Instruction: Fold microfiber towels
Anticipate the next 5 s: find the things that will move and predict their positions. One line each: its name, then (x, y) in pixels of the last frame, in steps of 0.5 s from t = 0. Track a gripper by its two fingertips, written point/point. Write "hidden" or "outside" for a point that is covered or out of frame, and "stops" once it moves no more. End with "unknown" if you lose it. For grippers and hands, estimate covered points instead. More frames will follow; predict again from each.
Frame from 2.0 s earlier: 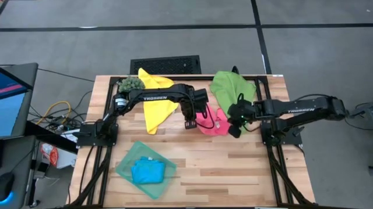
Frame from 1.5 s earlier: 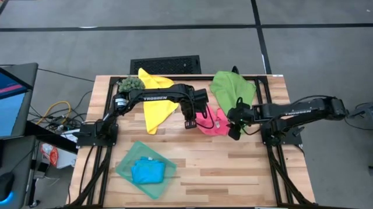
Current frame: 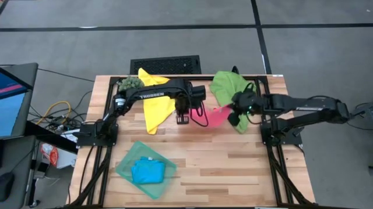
pink microfiber towel: (209, 116) (210, 103) (211, 91) (206, 107) (202, 122) stops
robot's left gripper: (183, 112)/(183, 112) (176, 72)/(176, 72) (176, 90)/(176, 90) (170, 135)/(170, 135) (173, 129)/(173, 129) (179, 112)/(179, 112) (182, 110)/(182, 110) (180, 105)/(181, 109) (189, 109)/(189, 113) (182, 110)/(182, 113) (189, 103)/(189, 107)
robot's right gripper: (228, 105)/(228, 105) (239, 74)/(239, 74) (236, 94)/(236, 94) (231, 131)/(232, 131) (231, 129)/(232, 129) (233, 117)/(233, 116) (233, 115)/(234, 114) (234, 114)/(237, 112) (231, 117)/(235, 114) stops

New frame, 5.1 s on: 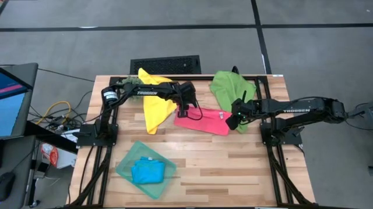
robot's left gripper: (189, 104)/(189, 108) (189, 108)/(188, 110) (187, 111)/(187, 111) (180, 105)/(180, 105) (182, 111)/(182, 111) (179, 107)/(180, 111) (177, 121)/(179, 124) (174, 121)/(175, 124) (171, 125)/(173, 128) (173, 122)/(175, 125) (169, 123)/(171, 126)
robot's right gripper: (231, 118)/(235, 114) (230, 117)/(234, 114) (230, 118)/(234, 114) (230, 117)/(234, 114) (227, 118)/(230, 114) (223, 122)/(227, 118) (222, 129)/(226, 125) (221, 130)/(225, 126) (217, 128)/(221, 125) (217, 121)/(220, 118) (221, 119)/(224, 117)

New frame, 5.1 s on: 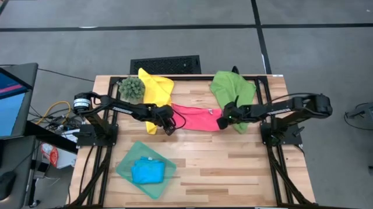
pink microfiber towel: (196, 118) (196, 120) (196, 120) (196, 120) (195, 120) (196, 121) (197, 122) (197, 122) (197, 122) (193, 123) (185, 125)
robot's left gripper: (168, 123)/(171, 126) (175, 114)/(178, 117) (176, 122)/(178, 125) (174, 123)/(177, 126) (183, 118)/(186, 121) (181, 127)/(183, 130) (185, 120)/(187, 123) stops
robot's right gripper: (223, 118)/(226, 117) (215, 113)/(218, 111) (213, 116)/(215, 115) (220, 110)/(223, 109) (216, 122)/(218, 119) (221, 132)/(223, 130) (224, 129)/(229, 127) (218, 128)/(225, 126) (220, 126)/(221, 126) (212, 124)/(213, 124) (197, 128)/(198, 127)

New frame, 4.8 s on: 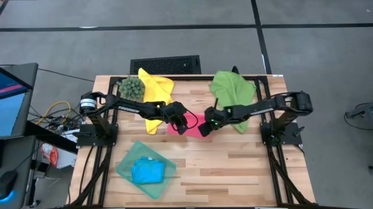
pink microfiber towel: (188, 124) (180, 126) (179, 126) (179, 126) (178, 127) (180, 126) (186, 124) stops
robot's left gripper: (185, 120)/(187, 123) (184, 120)/(186, 123) (171, 108)/(173, 112) (169, 108)/(172, 111) (170, 108)/(172, 112) (172, 109)/(175, 113) (173, 109)/(175, 113) (171, 115)/(173, 118) (167, 124)/(170, 126) (168, 125)/(171, 127) (171, 127)/(171, 127)
robot's right gripper: (204, 127)/(205, 127) (190, 130)/(190, 130) (185, 129)/(185, 128) (182, 130)/(184, 128) (183, 127)/(187, 121) (190, 124)/(194, 118) (200, 121)/(205, 116) (197, 117)/(202, 112) (204, 112)/(209, 106) (205, 117)/(210, 111) (192, 131)/(194, 127)

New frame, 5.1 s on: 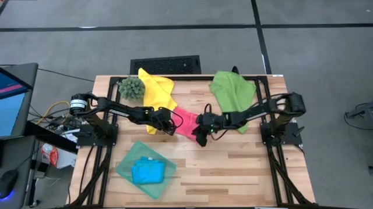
pink microfiber towel: (188, 124) (187, 124) (190, 126) (196, 128) (203, 130) (205, 130) (207, 129) (209, 128) (211, 127) stops
robot's left gripper: (172, 127)/(172, 127) (173, 129)/(173, 129) (181, 127)/(181, 127) (188, 133)/(188, 133) (199, 133)/(199, 133) (202, 134)/(202, 134) (211, 133)/(211, 133) (213, 130)/(213, 130) (218, 125)/(218, 126) (217, 122)/(218, 125) (209, 111)/(211, 115)
robot's right gripper: (192, 134)/(193, 132) (190, 138)/(190, 138) (198, 128)/(198, 127) (199, 129)/(199, 128) (202, 126)/(203, 126) (213, 118)/(213, 117) (213, 120)/(214, 119) (215, 120)/(215, 120) (221, 119)/(221, 118) (222, 127)/(225, 121) (219, 132)/(222, 125)

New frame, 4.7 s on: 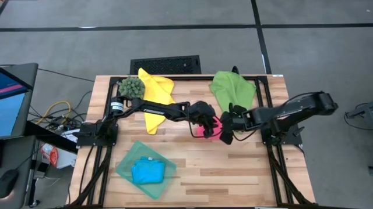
pink microfiber towel: (212, 128) (212, 128) (212, 128) (212, 128) (213, 127) (216, 124) (219, 122) stops
robot's left gripper: (217, 122)/(218, 125) (208, 101)/(209, 104) (204, 98)/(206, 102) (204, 99)/(206, 102) (204, 98)/(206, 102) (204, 99)/(206, 102) (209, 106)/(210, 110) (213, 115)/(214, 116) (216, 115)/(216, 115) (215, 125)/(215, 125) (214, 120)/(214, 120)
robot's right gripper: (221, 129)/(224, 121) (219, 128)/(223, 122) (220, 126)/(224, 119) (217, 128)/(221, 122) (219, 126)/(219, 125) (226, 119)/(226, 119) (228, 118)/(229, 118) (232, 117)/(232, 117) stops

